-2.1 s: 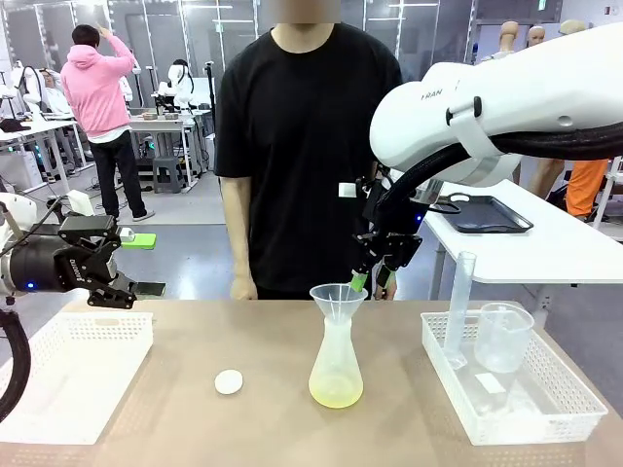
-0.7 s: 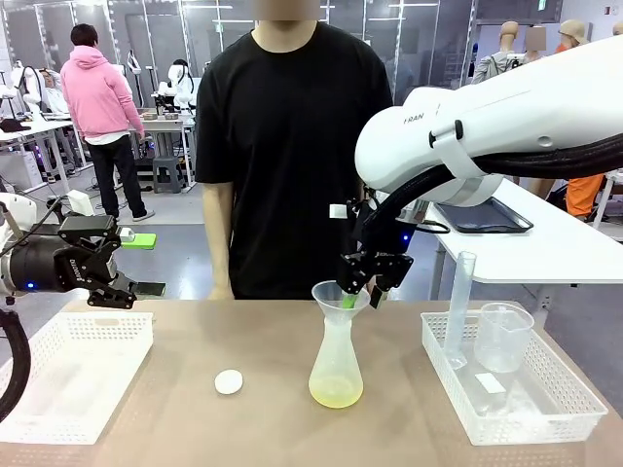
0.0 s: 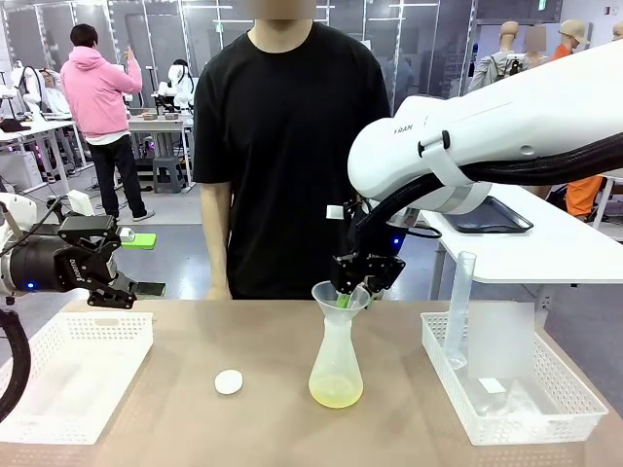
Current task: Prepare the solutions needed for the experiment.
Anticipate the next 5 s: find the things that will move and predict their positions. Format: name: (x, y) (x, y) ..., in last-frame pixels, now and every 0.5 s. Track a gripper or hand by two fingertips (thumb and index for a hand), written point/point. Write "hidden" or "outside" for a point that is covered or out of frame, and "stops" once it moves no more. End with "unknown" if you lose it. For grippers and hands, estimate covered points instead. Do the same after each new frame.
clear plastic funnel: (341, 305) (339, 303) (336, 296) (334, 290) (338, 271) (355, 250) (412, 251) (469, 251) (497, 278) (524, 306) (536, 336)
conical flask with yellow liquid: (336, 364) (337, 362) (336, 363) (336, 364) (336, 364) (336, 364) (336, 364) (336, 364) (319, 344) (301, 325) (291, 321)
hand on the right: (370, 297)/(377, 303) (368, 297)/(375, 303) (366, 297)/(374, 302) (364, 297)/(372, 302) (363, 297)/(372, 302) (359, 299)/(370, 305) (340, 309)/(361, 319) (320, 320)/(352, 334) (311, 299)/(331, 315) (301, 279)/(310, 296) (293, 274)/(296, 294)
robot's right gripper: (360, 307)/(344, 308) (355, 301)/(354, 301) (356, 299)/(353, 299) (354, 291)/(352, 291) (348, 275)/(345, 274) (364, 246)/(362, 245) (417, 236)/(415, 235) (490, 253)/(487, 252) (495, 256)/(492, 255) (553, 283)/(551, 283) (554, 338)/(551, 338)

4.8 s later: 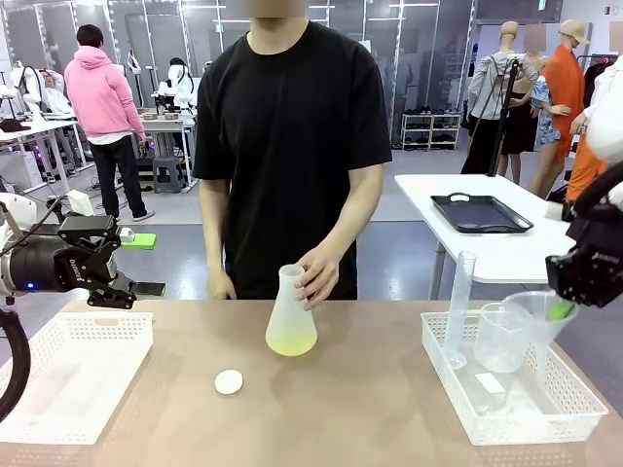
clear plastic funnel: (540, 322) (529, 356) (503, 370) stops
conical flask with yellow liquid: (291, 313) (291, 333) (292, 334) (292, 334) (292, 334) (292, 334) (292, 334) (292, 334) (292, 334) (292, 334) (289, 346)
white screw cap: (229, 381) (229, 381) (246, 332) (291, 293) (291, 293) (291, 293) (291, 293) (291, 293) (291, 294) (292, 295) (287, 306)
hand on the left: (235, 299)/(225, 309) (237, 332)/(221, 343) (256, 318)/(243, 339) (288, 285)/(290, 299) (291, 293)/(277, 300) (299, 287)/(295, 300) (301, 286)/(295, 301) (299, 274)/(297, 292) (296, 289)/(287, 301) (295, 283)/(291, 301) (292, 283)/(295, 295)
hand on the right: (295, 267)/(298, 285) (290, 286)/(294, 306) (296, 287)/(297, 308) (299, 287)/(297, 311) (299, 287)/(297, 310) (299, 287)/(296, 310) (299, 288)/(297, 310) (299, 288)/(297, 310) (299, 288)/(299, 311) (299, 285)/(307, 311) (329, 284)/(341, 300)
robot's right gripper: (559, 315)/(557, 315) (550, 351)/(542, 349) (548, 345)/(521, 339) (546, 345)/(516, 338) (547, 346)/(516, 338) (547, 346)/(516, 338) (558, 313)/(529, 296) (550, 266)/(530, 231) (526, 262)/(510, 222) (499, 245)/(492, 202) (470, 251)/(469, 208)

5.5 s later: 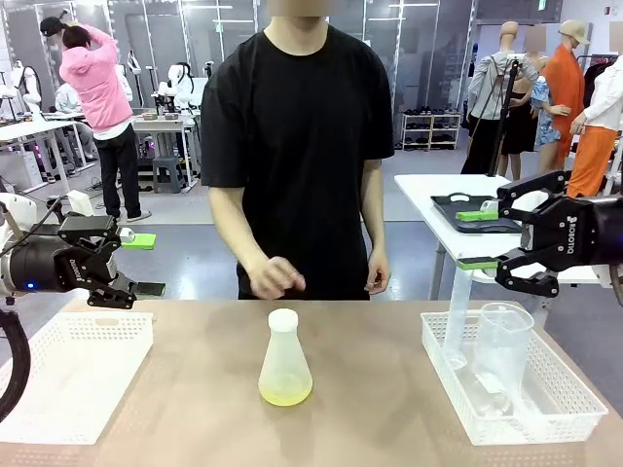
clear plastic funnel: (502, 372) (502, 372) (502, 372) (502, 372) (502, 372) (486, 337) (453, 259) (456, 207) (475, 198) stops
white plastic basket: (508, 377) (508, 377) (508, 377) (508, 377) (508, 377) (491, 342) (457, 263) (458, 210) (479, 199) stops
clear graduated cylinder: (458, 310) (458, 310) (458, 310) (458, 310) (458, 310) (446, 282) (422, 219) (428, 178) (454, 175) (462, 178) (463, 178)
clear plastic beaker: (503, 338) (503, 338) (503, 338) (503, 338) (503, 338) (488, 309) (457, 242) (456, 196) (477, 190) (483, 194) (483, 195)
hand on the left: (289, 283)/(303, 287) (267, 293)/(259, 302) (253, 299)/(245, 310) (292, 285)/(290, 296) (432, 349)/(440, 368) (487, 360)/(497, 382) (437, 265)/(443, 279) (448, 210)/(449, 221) (475, 201)/(475, 211) (473, 216)/(482, 227) (469, 228)/(479, 237)
hand on the right: (369, 284)/(370, 291) (375, 278)/(377, 285) (379, 283)/(381, 292) (392, 281)/(397, 289) (424, 295)/(432, 304) (438, 283)/(448, 289) (428, 226)/(441, 229) (427, 185)/(440, 190) (446, 179)/(458, 182) (438, 186)/(450, 185) (433, 193)/(445, 190)
robot's left gripper: (155, 246)/(164, 288) (155, 246)/(164, 288) (155, 246)/(164, 288) (168, 246)/(178, 288) (171, 273)/(181, 286) (172, 270)/(182, 289) (176, 313)/(191, 297) (180, 322)/(193, 297) (190, 337)/(205, 310) (210, 348)/(222, 319) (230, 338)/(240, 309)

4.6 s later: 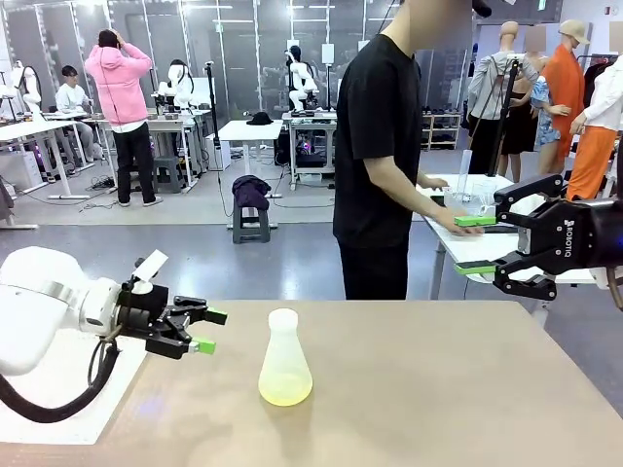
hand on the left: (472, 220)/(483, 231) (468, 230)/(479, 239) (465, 235)/(476, 244) (468, 235)/(477, 244) (476, 235)/(487, 243) (480, 235)/(494, 243) stops
robot's left gripper: (214, 348)/(225, 319) (233, 336)/(242, 306) (243, 342)/(251, 313) (251, 346)/(260, 319) (264, 352)/(271, 325) (276, 350)/(282, 324) (294, 352)/(299, 326) (302, 350)/(307, 327) (309, 344)/(311, 333) (309, 338)/(310, 333) (308, 335)/(309, 331)

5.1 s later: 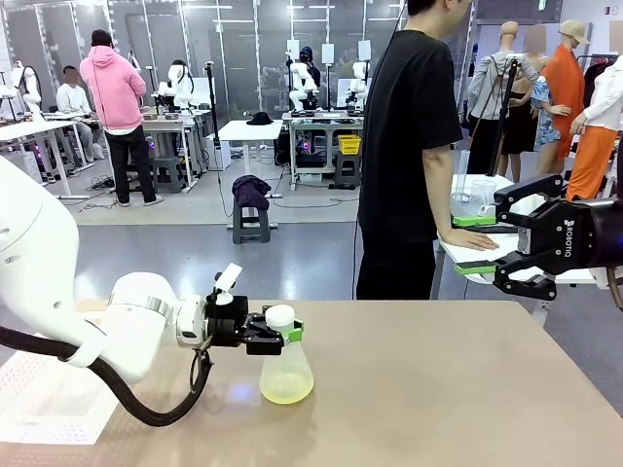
conical flask with yellow liquid: (285, 358) (252, 327) (199, 287) (109, 274) (55, 286) (51, 306) (55, 329) (60, 352) (67, 363) (72, 367) (72, 368)
white screw cap: (279, 315) (249, 283) (197, 242) (103, 229) (42, 241) (37, 262) (42, 285) (47, 308) (53, 320) (57, 323) (57, 325)
robot's left gripper: (308, 335)/(309, 327) (303, 305)/(305, 298) (241, 256)/(245, 250) (135, 250)/(140, 243) (69, 258)/(73, 250) (70, 277)/(74, 270) (71, 306)/(75, 299) (78, 326)/(83, 319) (82, 334)/(89, 324) (74, 343)/(90, 320) (67, 344)/(85, 318)

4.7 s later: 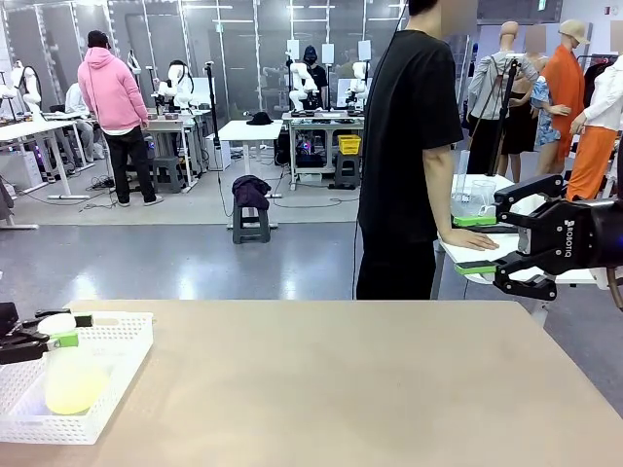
robot's left gripper: (71, 344)/(89, 319) (66, 345)/(84, 319) (67, 345)/(85, 319) (67, 345)/(85, 319) (56, 352)/(76, 323) (11, 334)/(32, 307) outside/(24, 274) (39, 228)/(79, 251) (88, 232)/(109, 268) stops

